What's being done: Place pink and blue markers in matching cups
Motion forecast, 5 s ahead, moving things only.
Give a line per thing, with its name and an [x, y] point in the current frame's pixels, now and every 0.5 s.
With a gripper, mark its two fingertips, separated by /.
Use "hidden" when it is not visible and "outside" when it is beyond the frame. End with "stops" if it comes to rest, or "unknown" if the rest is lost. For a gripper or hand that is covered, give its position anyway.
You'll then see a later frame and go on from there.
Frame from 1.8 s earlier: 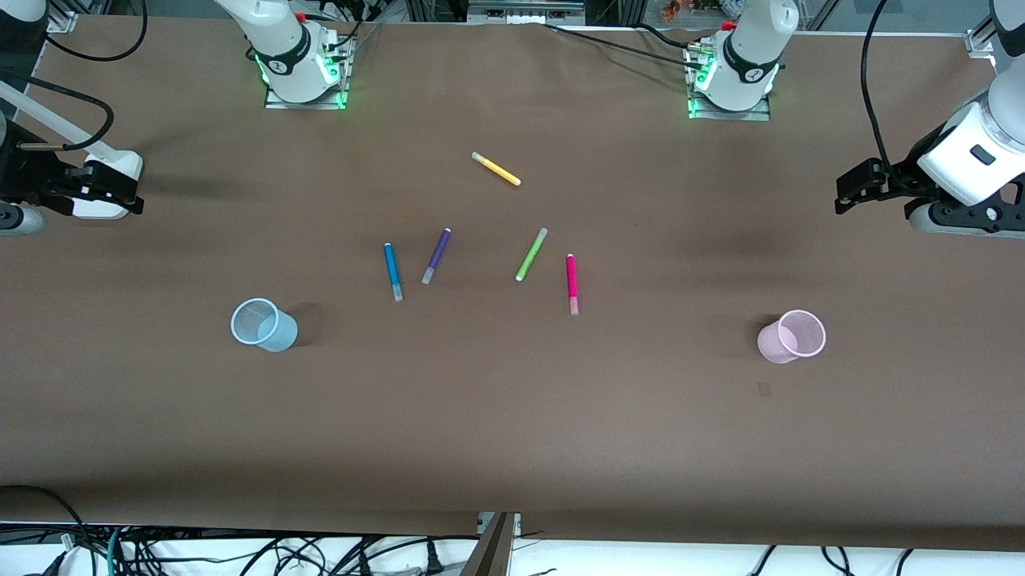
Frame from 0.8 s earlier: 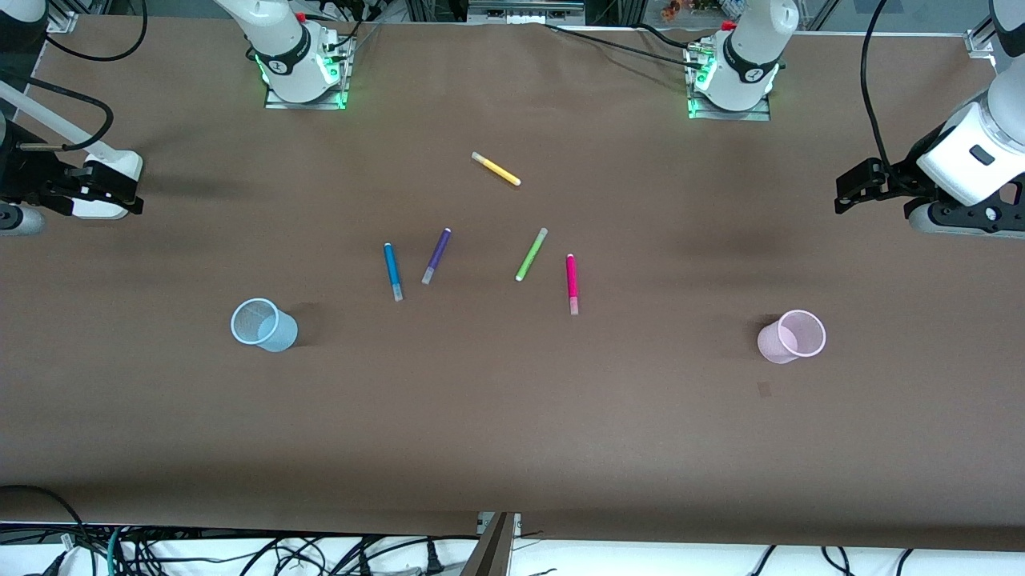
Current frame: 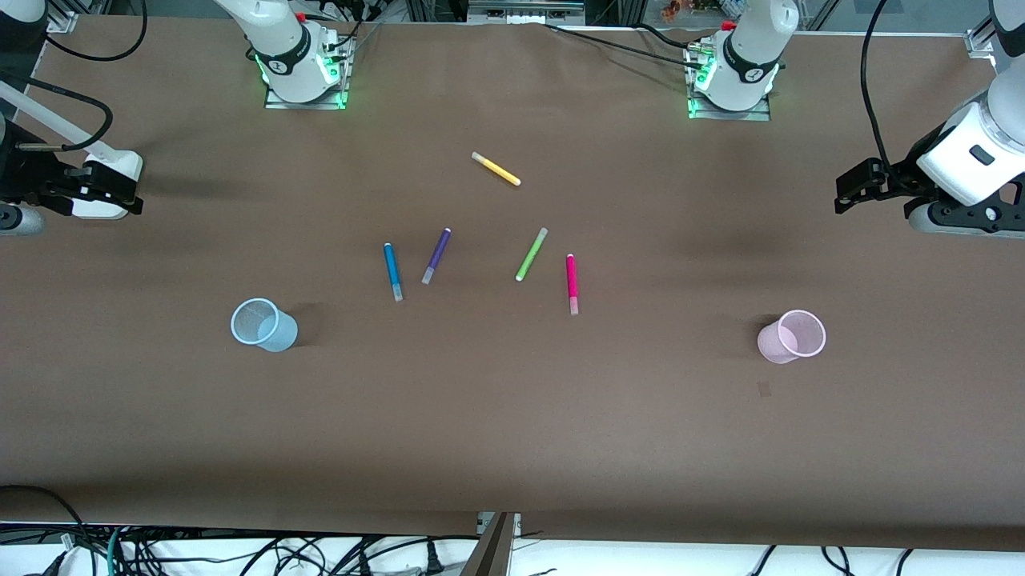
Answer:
robot's left gripper: [838, 207]/[901, 212] [838, 207]/[901, 212] [837, 207]/[901, 212] [826, 213]/[889, 218] [708, 236]/[765, 238] [625, 264]/[675, 262] [577, 266]/[621, 264] [560, 274]/[601, 271] [558, 280]/[598, 278] [557, 284]/[594, 283] [571, 291]/[583, 291]
robot's right gripper: [73, 209]/[137, 209] [82, 220]/[145, 219] [171, 262]/[229, 254] [263, 297]/[314, 285] [310, 303]/[358, 294] [348, 313]/[391, 304] [364, 307]/[404, 297] [371, 302]/[409, 291] [386, 299]/[398, 295] [391, 307]/[398, 305] [340, 330]/[347, 325]

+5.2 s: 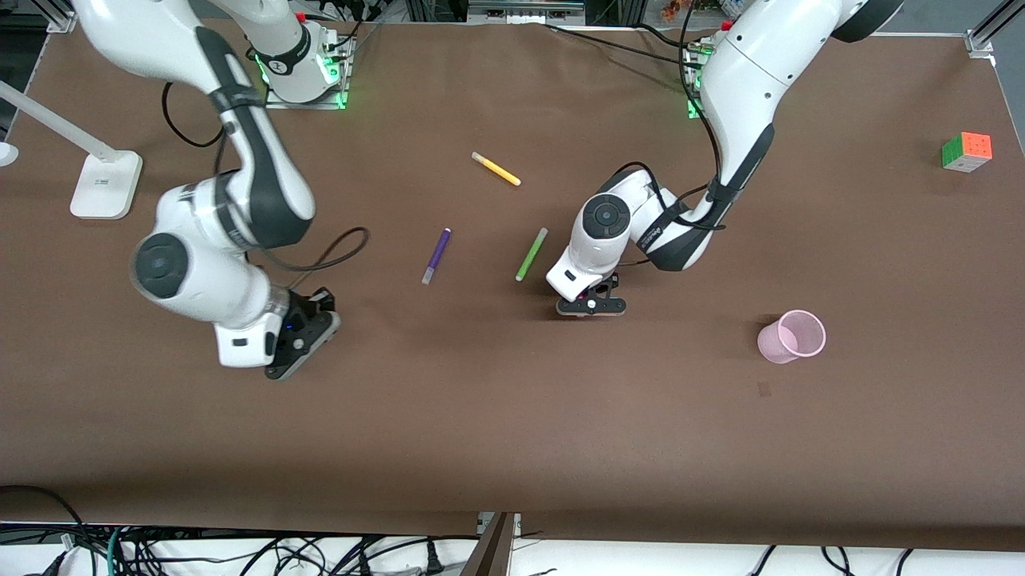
blue marker: hidden [288, 338] [278, 336] [269, 330] stops
pink marker: hidden hidden [737, 296] [770, 319] [795, 338] stops
robot's left gripper: [574, 292]/[582, 292] [605, 299]/[613, 299] [678, 298]/[688, 298] [777, 324]/[786, 330] [792, 338]/[797, 347] [784, 343]/[787, 352] [787, 338]/[790, 347] [794, 336]/[797, 345] [795, 325]/[804, 356] [838, 309]/[862, 355] [839, 254]/[879, 277]
robot's right gripper: [323, 337]/[329, 331] [301, 347]/[306, 339] [288, 338]/[291, 329] [279, 333]/[281, 325] [274, 328]/[275, 319] [264, 338]/[269, 304] [245, 345]/[262, 304] [226, 332]/[264, 309] [182, 289]/[233, 281] [143, 252]/[201, 248] [82, 201]/[149, 200]

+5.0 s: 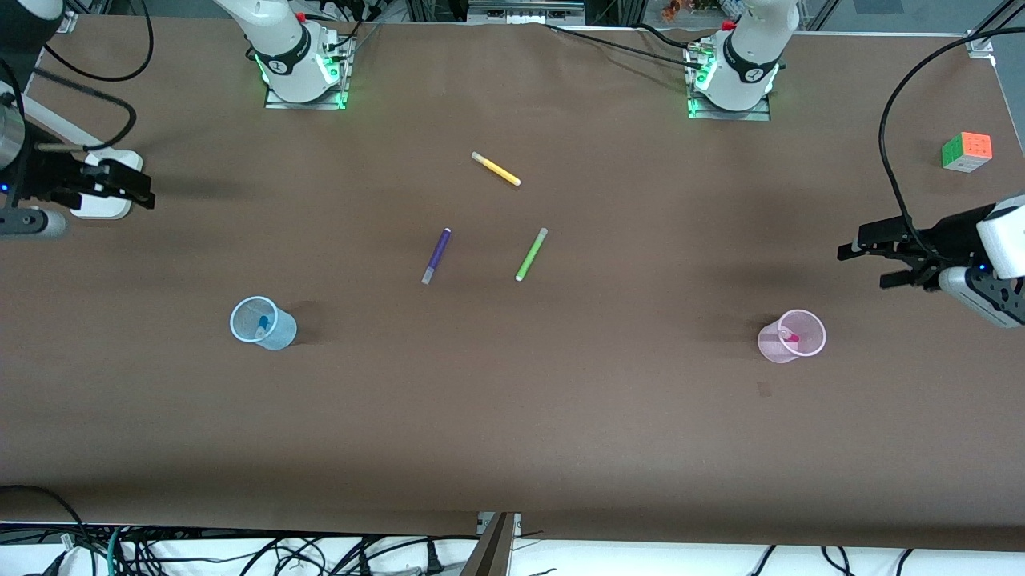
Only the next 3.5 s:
robot's left gripper: [840, 255]/[879, 281] [823, 235]/[875, 240] [805, 199]/[868, 203] [793, 197]/[856, 201] [779, 185]/[845, 191] [804, 185]/[869, 192] stops
robot's right gripper: [83, 203]/[149, 203] [96, 180]/[161, 180] [96, 183]/[159, 184] [93, 188]/[157, 189] stops

